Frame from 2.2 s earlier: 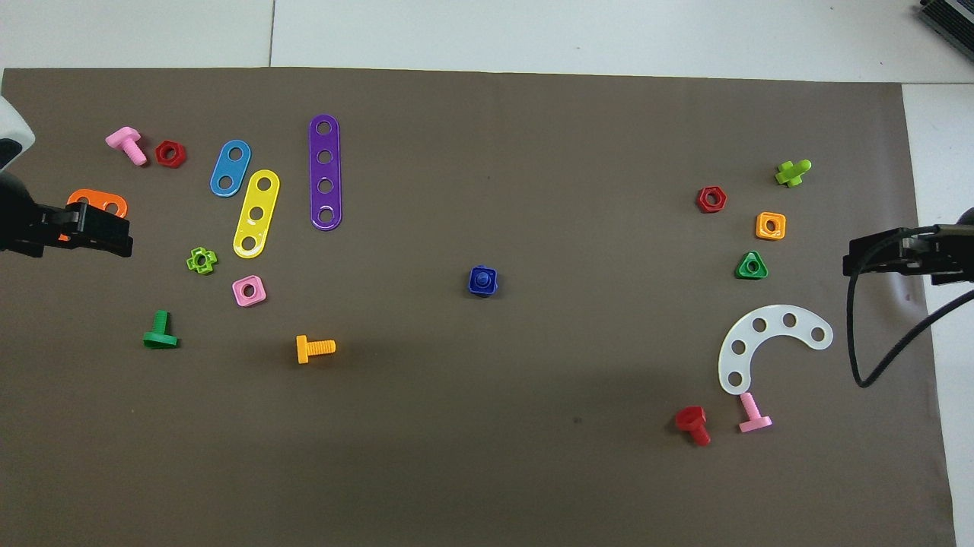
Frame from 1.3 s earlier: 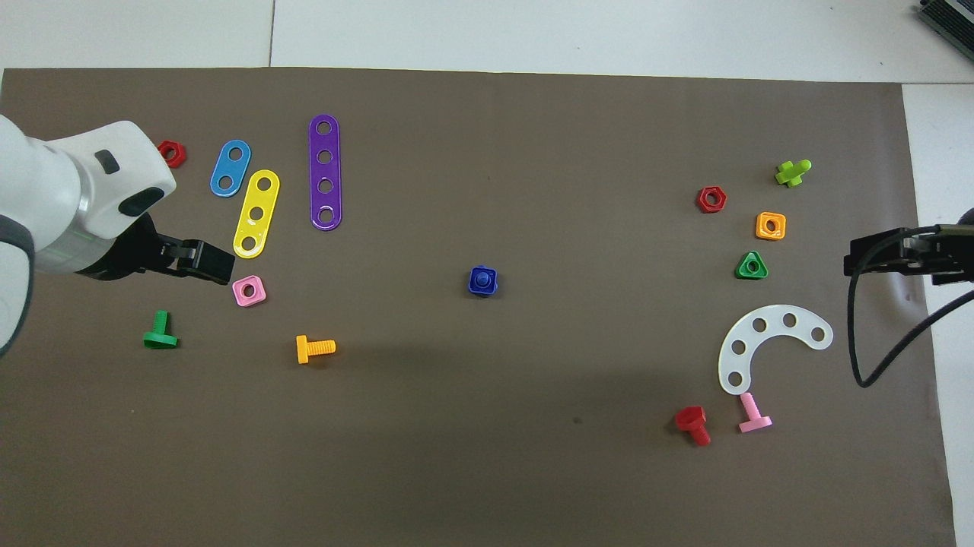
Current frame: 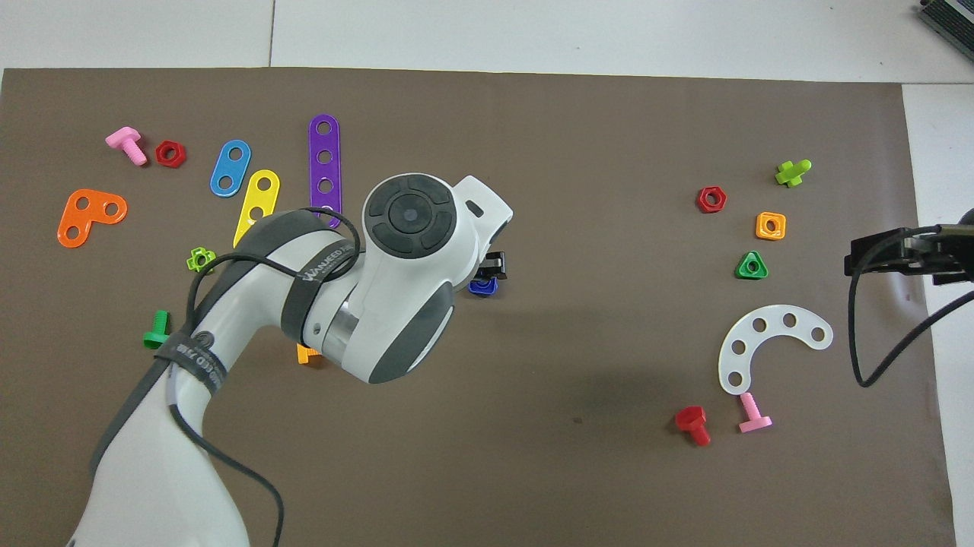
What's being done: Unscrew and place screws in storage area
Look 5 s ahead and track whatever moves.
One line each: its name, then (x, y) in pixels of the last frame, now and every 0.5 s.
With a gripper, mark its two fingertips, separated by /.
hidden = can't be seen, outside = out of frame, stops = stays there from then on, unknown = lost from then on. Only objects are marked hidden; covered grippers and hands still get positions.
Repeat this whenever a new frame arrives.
robot's left gripper: (482, 272)/(425, 275) (501, 260)/(447, 263) (502, 262)/(450, 263) (508, 275)/(459, 275) (506, 278)/(460, 277) (503, 281)/(460, 280) (502, 282)/(463, 281) (501, 282)/(464, 281) (499, 280)/(466, 279) stops

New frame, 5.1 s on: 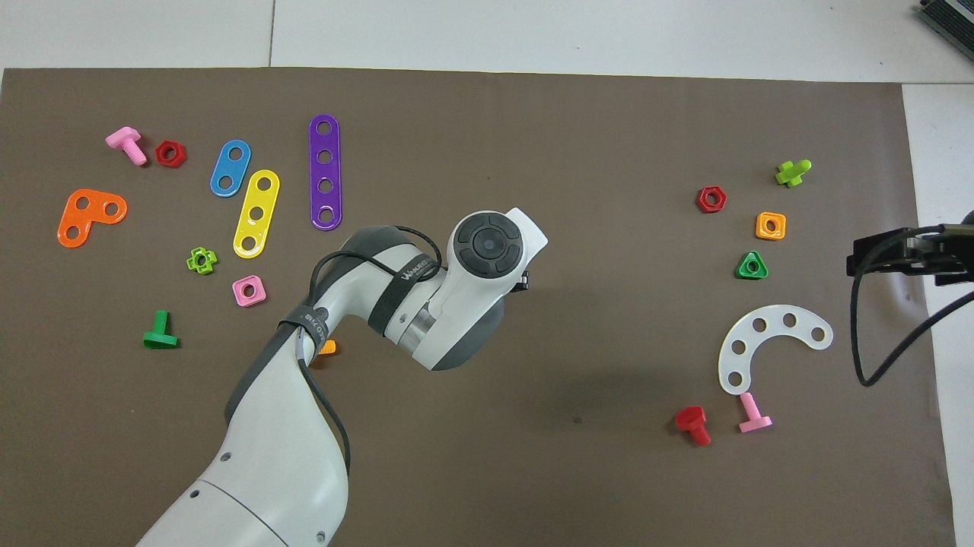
blue square nut: hidden hidden hidden hidden (433, 248) (332, 250) (329, 280) stops
robot's left gripper: (492, 284)/(466, 283) (491, 283)/(464, 282) (491, 278)/(464, 278) (493, 274)/(465, 274) (440, 238)/(411, 236) (347, 249)/(319, 242) (338, 273)/(305, 264) (236, 221)/(173, 215) (114, 217)/(34, 219) (121, 219)/(34, 222) (145, 222)/(62, 226)
robot's right gripper: (939, 274)/(855, 265) (939, 274)/(855, 265) (939, 274)/(855, 265) (939, 274)/(855, 265) (939, 274)/(855, 265) (872, 254)/(788, 248) (634, 249)/(564, 241) (529, 254)/(471, 251) (504, 274)/(464, 273) (497, 280)/(469, 280) (492, 282)/(475, 282)

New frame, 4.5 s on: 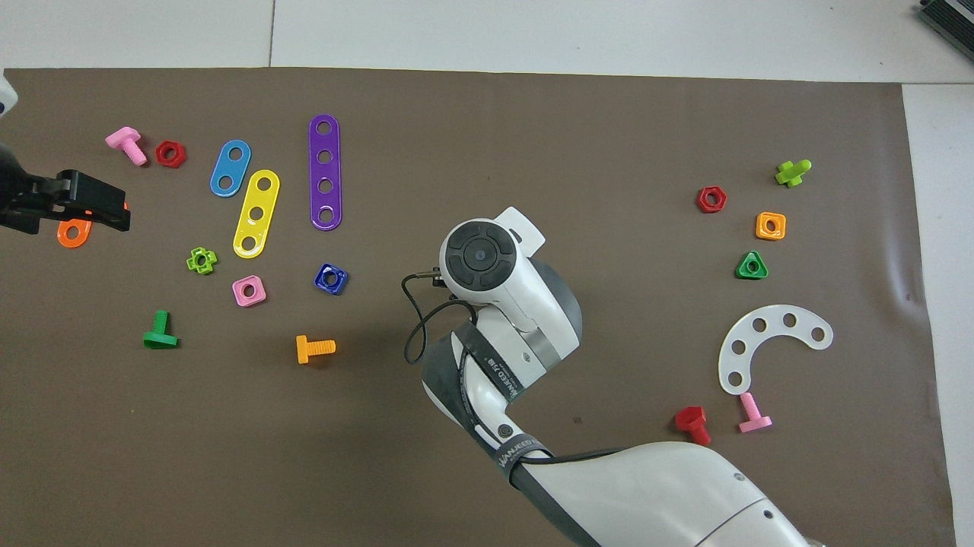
blue triangular-head screw: hidden hidden hidden (593, 236) (660, 244) (706, 254) stops
robot's left gripper: (117, 219)/(30, 222) (145, 222)/(61, 225) (143, 230)/(60, 233) (144, 232)/(61, 236) (141, 227)/(58, 231) (146, 230)/(65, 232) stops
robot's right gripper: (497, 280)/(469, 280) (493, 282)/(474, 282) (492, 272)/(481, 271) (608, 232)/(595, 231) (712, 237)/(700, 237) (716, 252)/(705, 251) (719, 257)/(703, 256) (752, 237)/(697, 233) (853, 224)/(782, 216) (942, 254)/(856, 243) (941, 261)/(857, 249)

